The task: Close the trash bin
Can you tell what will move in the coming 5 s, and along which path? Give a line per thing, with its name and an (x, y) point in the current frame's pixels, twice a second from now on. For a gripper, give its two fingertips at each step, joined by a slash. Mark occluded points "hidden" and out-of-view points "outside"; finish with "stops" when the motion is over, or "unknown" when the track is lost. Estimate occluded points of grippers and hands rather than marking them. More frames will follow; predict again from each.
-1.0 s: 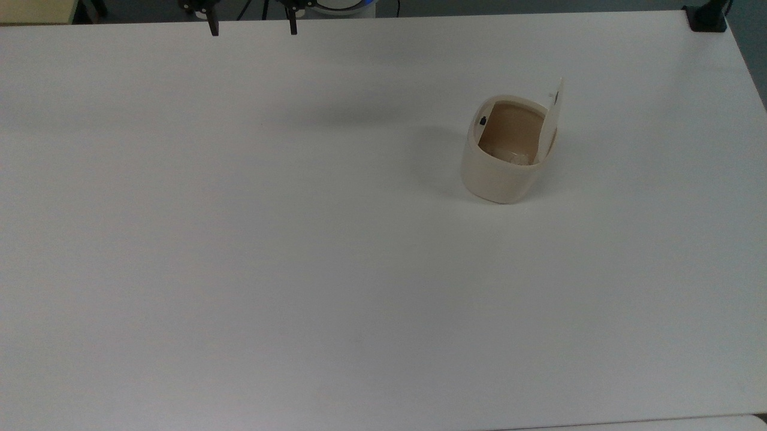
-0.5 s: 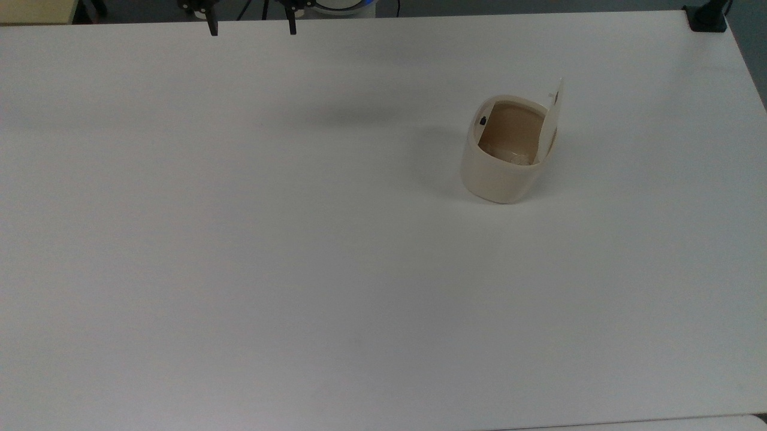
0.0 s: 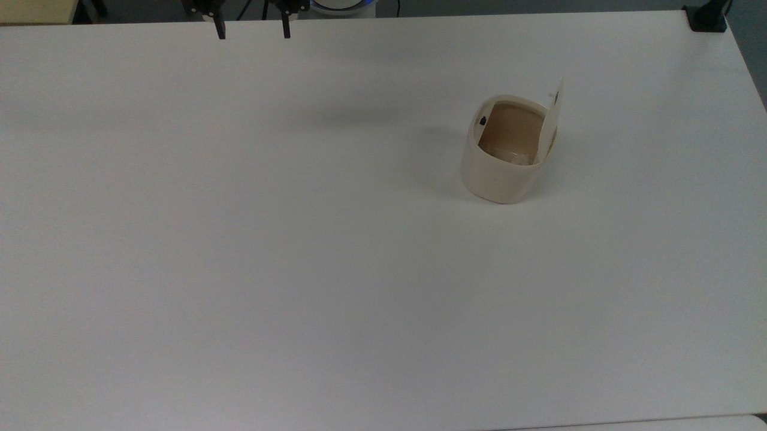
beige trash bin lid: (550, 122) (550, 122) (550, 122) (550, 122) (550, 122) (550, 122) (549, 122) (536, 121) (519, 125) (516, 130) (515, 132)
gripper: (227, 35)/(287, 34) (257, 42)/(264, 42) (340, 70)/(342, 69) (479, 73)/(479, 73) (567, 86)/(567, 86) (574, 102)/(574, 102) (571, 107)/(572, 107) (538, 104)/(538, 104) (515, 116)/(515, 116) (500, 129)/(500, 129) (499, 131)/(499, 130)

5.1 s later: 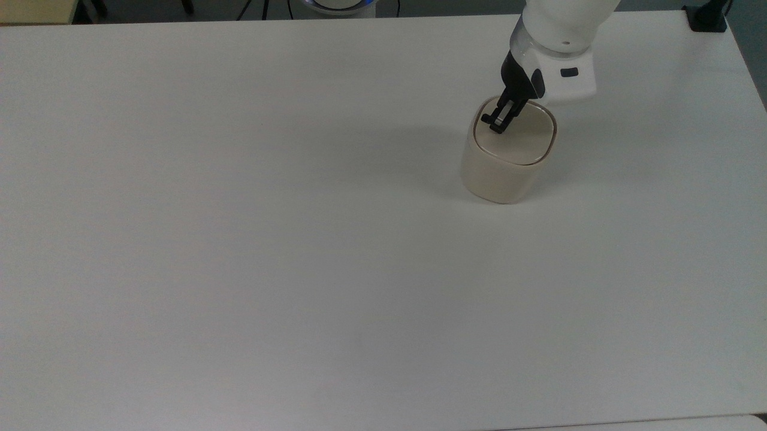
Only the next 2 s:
gripper: (499, 131)/(499, 131) (499, 132)/(499, 131) (412, 107)/(413, 107) (288, 58)/(290, 58) (250, 44)/(302, 40)

